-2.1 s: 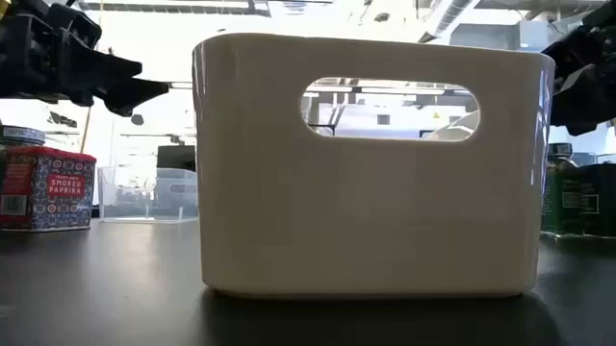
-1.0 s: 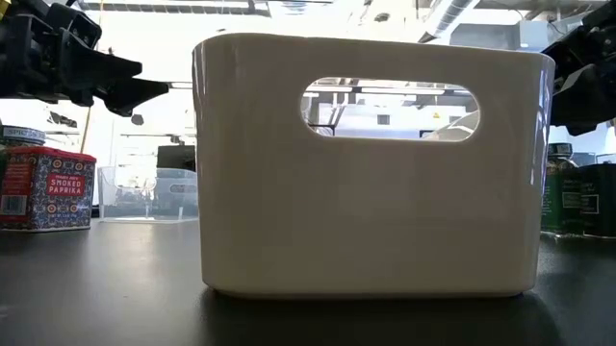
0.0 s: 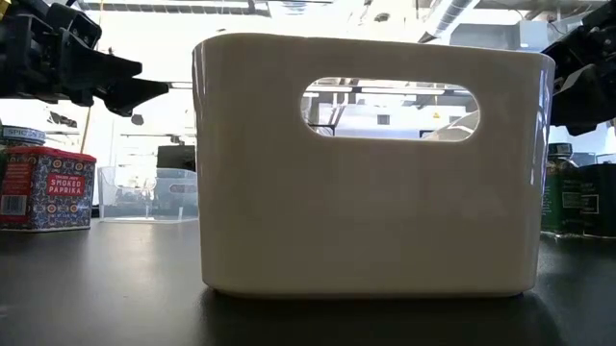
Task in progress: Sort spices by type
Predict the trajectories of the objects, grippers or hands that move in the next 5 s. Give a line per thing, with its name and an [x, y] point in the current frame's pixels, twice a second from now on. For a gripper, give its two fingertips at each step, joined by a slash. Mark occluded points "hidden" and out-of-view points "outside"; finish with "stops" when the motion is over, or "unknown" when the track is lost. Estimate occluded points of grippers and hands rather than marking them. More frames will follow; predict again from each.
robot's left gripper: [163, 102]/[138, 87] [163, 102]/[138, 87] [163, 102]/[138, 87] [162, 100]/[141, 73] [175, 86]/[174, 60] [217, 77]/[231, 60] [123, 91]/[146, 85] [45, 101]/[71, 95] [6, 130]/[31, 129] [27, 133]/[48, 127] [25, 130]/[41, 120]

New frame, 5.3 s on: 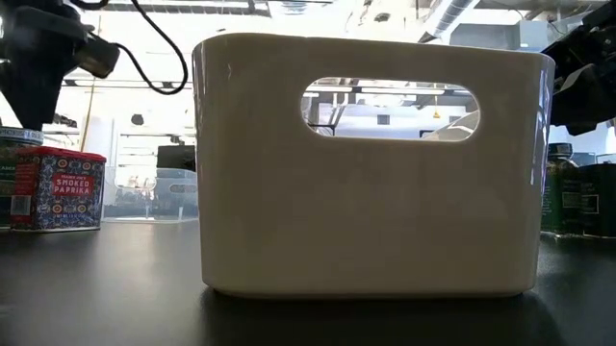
green-label spice jar with lettered lid: [16, 178] [16, 178] [16, 178] [16, 178] [16, 178] [16, 178] [15, 176] [18, 172] [18, 161] [51, 110] [103, 96]
robot's left gripper: [31, 133]/[39, 121] [23, 143]/[21, 136] [16, 143]/[13, 135] [14, 149]/[10, 143] [7, 157]/outside outside outside outside outside [26, 92]/[22, 83] [105, 72]/[106, 63]

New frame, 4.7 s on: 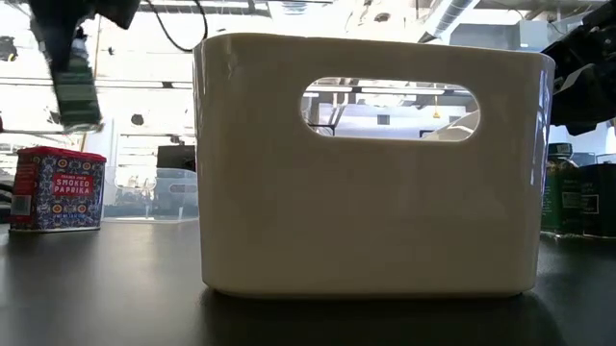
green-label spice jar with lettered lid: [74, 81] [123, 107] [171, 133] [175, 152] [182, 164] [188, 170] [189, 171] [190, 180] [190, 184] [190, 188] [190, 189]
robot's left gripper: [59, 77]/[58, 67] [137, 81]/[138, 72] [163, 127]/[158, 121] [173, 142]/[166, 139] [175, 160]/[167, 156] [180, 162]/[173, 159] [185, 163]/[177, 160] [183, 175]/[175, 172] [184, 175]/[175, 173] stops

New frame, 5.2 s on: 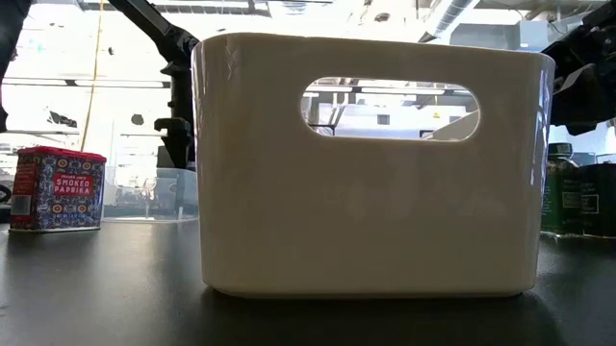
green-label spice jar with dark lid: [557, 190] [557, 190] [557, 190] [557, 190] [557, 190] [557, 190] [557, 190] [557, 190] [560, 190] [570, 189] [570, 189]
robot's left gripper: [188, 175]/[180, 173] [188, 175]/[179, 173] [186, 175]/[177, 174] [185, 175]/[175, 173] [173, 162]/[167, 158] [174, 132]/[179, 125] [208, 84]/[212, 70] [199, 86]/[194, 71] [236, 66]/[225, 41] [233, 84]/[221, 59] [201, 75]/[188, 52]
robot's right gripper: [510, 127]/[483, 143] [510, 127]/[483, 143] [510, 127]/[483, 143] [510, 127]/[483, 143] [510, 127]/[483, 143] [510, 127]/[483, 143] [510, 127]/[483, 143] [512, 124]/[485, 144] [508, 117]/[487, 147] [470, 94]/[465, 121] [431, 75]/[441, 95]

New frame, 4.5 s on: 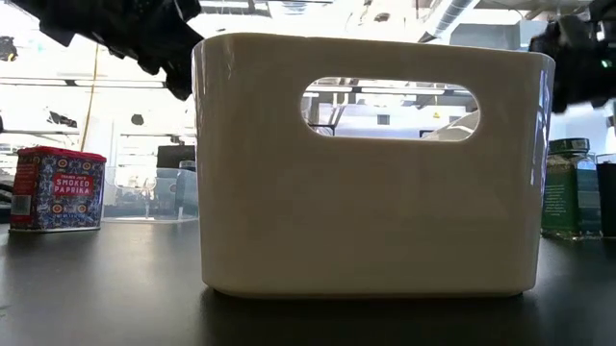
robot's left gripper: [233, 84]/[221, 59] [201, 75]/[188, 52] [194, 66]/[181, 44] [189, 81]/[175, 61] [190, 83]/[178, 64] stops
robot's right gripper: [470, 94]/[465, 121] [431, 75]/[441, 95] [404, 112]/[430, 122] [428, 160]/[458, 161] [437, 176]/[466, 176] [433, 197]/[461, 195] [434, 200]/[462, 198] [439, 201]/[459, 200] [439, 202]/[456, 201] [438, 202]/[455, 201] [439, 197]/[455, 196]

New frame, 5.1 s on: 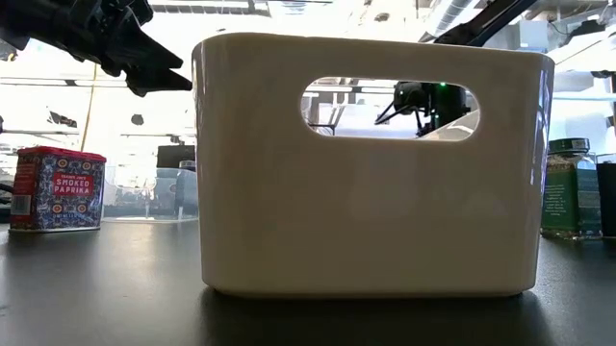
robot's right gripper: [439, 195]/[455, 194] [417, 152]/[431, 154] [354, 98]/[363, 103] [316, 127]/[320, 129] [315, 173]/[316, 172] [315, 191]/[315, 188] [313, 190]/[314, 188] stops

